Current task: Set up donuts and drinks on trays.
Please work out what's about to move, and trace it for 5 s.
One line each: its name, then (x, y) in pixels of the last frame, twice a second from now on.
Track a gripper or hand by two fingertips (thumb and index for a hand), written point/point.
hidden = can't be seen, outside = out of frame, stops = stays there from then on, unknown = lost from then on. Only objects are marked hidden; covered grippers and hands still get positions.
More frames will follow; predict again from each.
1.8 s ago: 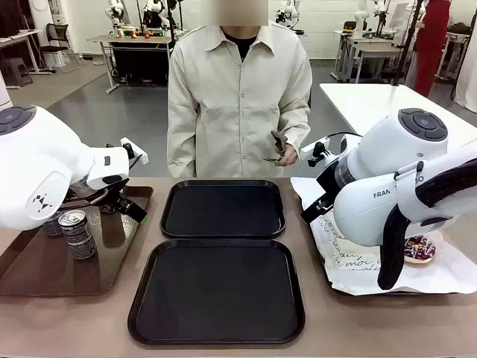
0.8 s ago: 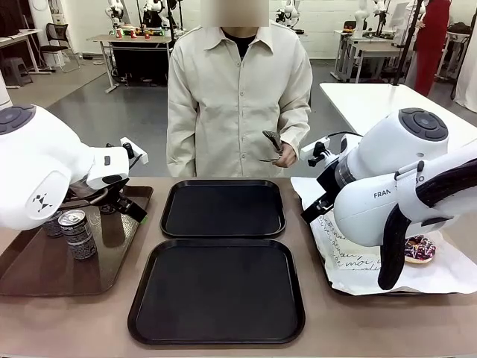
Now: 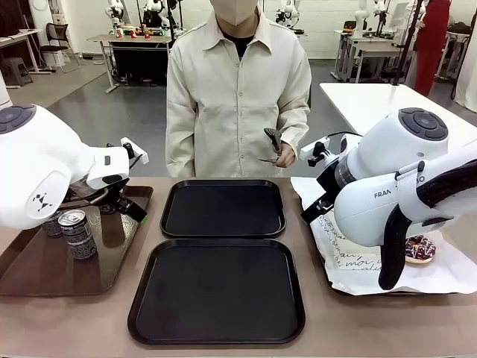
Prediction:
metal tongs: (274, 146) (274, 147) (270, 147) (267, 148) (266, 149) (272, 150) (336, 153) (388, 164) (398, 173) (388, 165) (350, 157)
yellow-iced donut: (375, 198) (375, 198) (375, 198) (375, 198) (375, 198) (375, 198) (375, 198) (375, 198) (375, 194) (372, 181) (354, 159)
hand on the right: (277, 149)/(273, 164) (277, 149)/(273, 165) (276, 149)/(272, 166) (276, 150)/(273, 167) (276, 151)/(274, 167) (283, 150)/(283, 165) (342, 145)/(350, 158) (390, 152)/(405, 161) (396, 160)/(413, 166) (382, 156)/(394, 162) (342, 155)/(349, 163)
robot's left gripper: (144, 220)/(119, 204) (116, 222)/(95, 200) (83, 240)/(64, 215) (81, 200)/(64, 197) (21, 162)/(20, 185) outside outside outside outside outside outside
robot's right gripper: (331, 203)/(306, 220) (358, 201)/(331, 223) (393, 210)/(366, 237) (415, 222)/(385, 226) outside/(466, 191) outside outside outside outside stops

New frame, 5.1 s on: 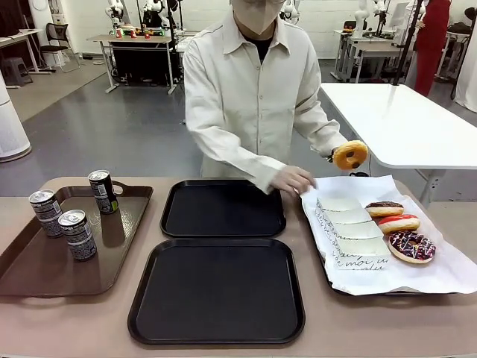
metal tongs: (343, 156) (336, 147) (267, 147) (261, 151) (277, 144) (286, 141) (283, 141) (275, 140) (271, 140) (279, 144) (324, 153)
yellow-iced donut: (350, 155) (341, 140) (248, 147) (232, 162) (251, 238) (264, 289) (266, 298) stops
printed paper box: (340, 208) (316, 189) (230, 175) (230, 173) (249, 249) (261, 298) (263, 304) stops
black drink can: (78, 235) (78, 235) (78, 235) (78, 235) (78, 235) (78, 235) (78, 235) (78, 235) (76, 236) (73, 238) (65, 228)
hand on the left: (315, 185)/(309, 189) (300, 177)/(300, 187) (215, 162)/(217, 176) (213, 161)/(217, 174) (229, 231)/(232, 249) (238, 268)/(237, 288) (219, 217)/(215, 232) (192, 152)/(190, 160) outside outside outside
hand on the right: (334, 154)/(340, 163) (327, 148)/(332, 157) (285, 142)/(287, 154) (277, 144)/(278, 155) (277, 144)/(275, 156) (276, 145)/(273, 156) (273, 147)/(271, 159) (266, 148)/(265, 159) (264, 147)/(264, 159) (276, 149)/(278, 163) (326, 151)/(334, 162)
robot's left gripper: outside (4, 174)/outside (55, 184)/(17, 185) (51, 183)/(14, 184) (66, 193)/(23, 193) (74, 205)/(33, 204) (89, 206)/(50, 207) (97, 220)/(58, 221) (85, 228)/(74, 229) (78, 232)/(75, 232) (82, 225)/(57, 226)

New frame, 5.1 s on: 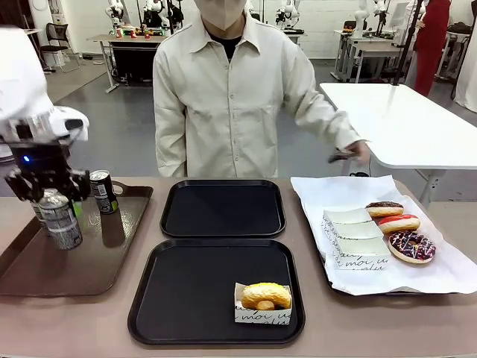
metal tongs: (345, 156) (407, 170) (414, 178) (399, 168) (350, 160) (338, 153) (318, 147) (296, 142) (263, 145) (259, 147) (301, 141)
chocolate-iced donut: (384, 210) (384, 210) (383, 210) (379, 187) (361, 154) (350, 143) (321, 137) (288, 132) (238, 144) (231, 159) (237, 179)
printed paper box: (348, 222) (348, 222) (348, 222) (348, 222) (348, 222) (348, 222) (303, 204) (246, 182) (227, 171) (229, 168) (240, 189)
black drink can: (61, 222) (36, 188) (40, 196) (127, 214) (195, 235) (202, 236) (198, 243) (192, 251) (189, 257) stops
hand on the left: outside outside outside (194, 181)/(187, 188) (235, 159)/(238, 167) (316, 200)/(309, 210) (287, 192)/(282, 203) (229, 171)/(230, 183) (209, 160)/(212, 172) (212, 157)/(215, 169) (222, 175)/(224, 186)
hand on the right: (348, 151)/(358, 161) (407, 154)/(425, 165) (411, 166)/(426, 179) (402, 150)/(416, 157) (339, 160)/(347, 167) (330, 155)/(335, 164) (317, 150)/(320, 160) (303, 145)/(304, 157) (279, 139)/(279, 151) (273, 140)/(275, 151) (290, 147)/(288, 160)
robot's left gripper: (79, 218)/(52, 218) (55, 179)/(25, 180) (60, 188)/(30, 187) (147, 208)/(121, 203) (210, 230)/(187, 223) (220, 232)/(197, 225) (217, 233)/(195, 227) (206, 243)/(185, 237) (207, 250)/(181, 242) (212, 239)/(177, 228) (171, 222)/(131, 211)

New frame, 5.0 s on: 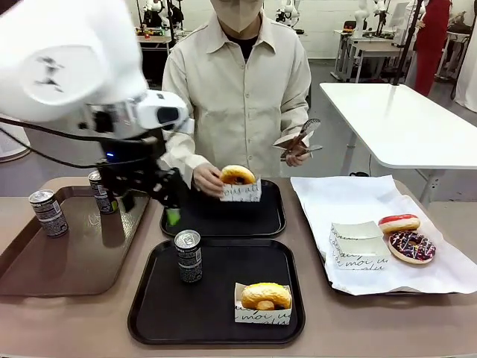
metal tongs: (301, 141) (314, 138) (308, 136) (290, 136) (272, 136) (327, 152) (382, 168) (416, 181) (419, 190) (379, 167) (339, 158)
chocolate-iced donut: (237, 179) (252, 232) (259, 253) stops
red-iced donut: (399, 224) (399, 224) (399, 224) (399, 224) (399, 224) (399, 224) (399, 224) (397, 223) (394, 222) (376, 182) (354, 158)
printed paper box: (240, 189) (254, 241) (259, 261) stops
hand on the left: (222, 175)/(224, 186) (235, 225)/(236, 242) outside outside outside outside outside outside outside (208, 166)/(205, 173) (264, 186)/(259, 193)
hand on the right: (290, 147)/(288, 160) (299, 144)/(299, 158) (294, 144)/(295, 158) (280, 146)/(279, 158) (266, 148)/(263, 158) (322, 153)/(328, 161) (378, 157)/(394, 164) (415, 163)/(434, 170) (421, 171)/(436, 181) (371, 160)/(384, 167) (329, 157)/(336, 165)
robot's left gripper: (171, 222)/(131, 211) (109, 216)/(65, 211) (106, 217)/(62, 213) (94, 198)/(49, 195) (40, 169)/outside (42, 164)/(1, 171) (45, 167)/(4, 174) (59, 186)/(21, 190) (61, 199)/(25, 203) (63, 207)/(33, 210) (54, 210)/(45, 211)

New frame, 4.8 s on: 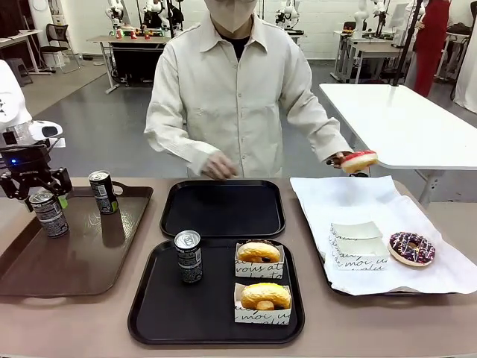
metal tongs: (344, 160) (331, 155) (323, 153) (300, 149) (253, 143) (257, 136) (262, 130) (266, 128) (271, 126) stops
red-iced donut: (359, 161) (347, 154) (336, 146) (297, 141) (227, 142) (224, 148) (226, 158) (236, 178) (246, 197) (253, 209) (253, 209)
printed paper box: (356, 237) (356, 237) (326, 221) (215, 186) (216, 168) (220, 162) (226, 166) (237, 185) (247, 203) (253, 215) (253, 215)
black drink can: (48, 213) (47, 212) (20, 212) (13, 204) (19, 204) (90, 188) (123, 184) (102, 199) (81, 215) (75, 220) (90, 208)
hand on the left: (236, 170)/(230, 177) (307, 210)/(303, 216) (312, 197)/(311, 210) (206, 170)/(206, 187) (202, 155)/(204, 167) (206, 152)/(208, 162) (208, 150)/(211, 159) outside outside outside (187, 178)/(181, 185)
hand on the right: (334, 158)/(343, 166) (321, 155)/(326, 164) (312, 154)/(317, 164) (295, 153)/(294, 163) (271, 141)/(270, 151) (273, 135)/(273, 146) (274, 133)/(274, 143) (272, 135)/(272, 145) (270, 137)/(270, 147) (268, 139)/(268, 149) (264, 139)/(264, 149)
robot's left gripper: (52, 211)/(49, 211) (55, 210)/(45, 211) (37, 206)/(11, 205) (25, 198)/outside (36, 198)/(10, 195) (114, 175)/(94, 170) (158, 179)/(141, 175) (137, 201)/(120, 196) (79, 219)/(60, 213) (81, 223)/(62, 216) (97, 208)/(79, 202)

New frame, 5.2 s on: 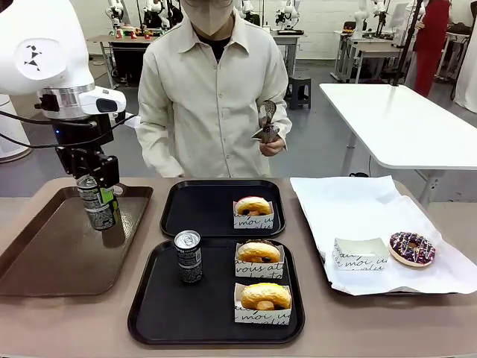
metal tongs: (268, 125) (291, 128) (310, 129) (329, 138) (370, 174) (386, 202) (336, 170) (286, 138) (277, 117) (294, 105) (312, 92)
dark sprinkled donut: (411, 249) (411, 249) (411, 249) (411, 249) (411, 249) (398, 240) (331, 194) (263, 149) (239, 142) (245, 162) (250, 182)
printed paper box: (361, 254) (361, 254) (361, 254) (338, 228) (243, 162) (216, 159) (221, 157) (226, 156) (232, 163) (241, 176) (249, 190)
black drink can: (96, 203) (104, 195) (128, 178) (147, 180) (103, 215) (59, 239) (87, 219) (115, 200) (123, 194) (118, 195) (113, 197)
hand on the left: (187, 178)/(181, 185) (259, 170)/(256, 180) (336, 232)/(330, 241) (324, 225)/(321, 237) (226, 156)/(229, 170) (202, 149)/(205, 162) (206, 146)/(211, 161) (211, 144)/(217, 159) (217, 151)/(224, 166) (225, 165)/(232, 180) (233, 180)/(240, 193)
hand on the right: (263, 139)/(262, 149) (282, 138)/(281, 149) (297, 136)/(299, 147) (312, 141)/(318, 152) (350, 163)/(366, 174) (365, 182)/(378, 186) (331, 157)/(340, 163) (297, 132)/(302, 141) (290, 118)/(291, 128) (299, 112)/(299, 122) (308, 106)/(308, 116)
robot's left gripper: (107, 201)/(89, 194) (108, 203)/(91, 195) (140, 174)/(124, 168) (167, 173)/(151, 167) (106, 220)/(95, 209) (65, 241)/(58, 224) (105, 206)/(94, 192) (135, 192)/(121, 181) (147, 185)/(132, 176) (170, 174)/(155, 168) (136, 191)/(124, 182)

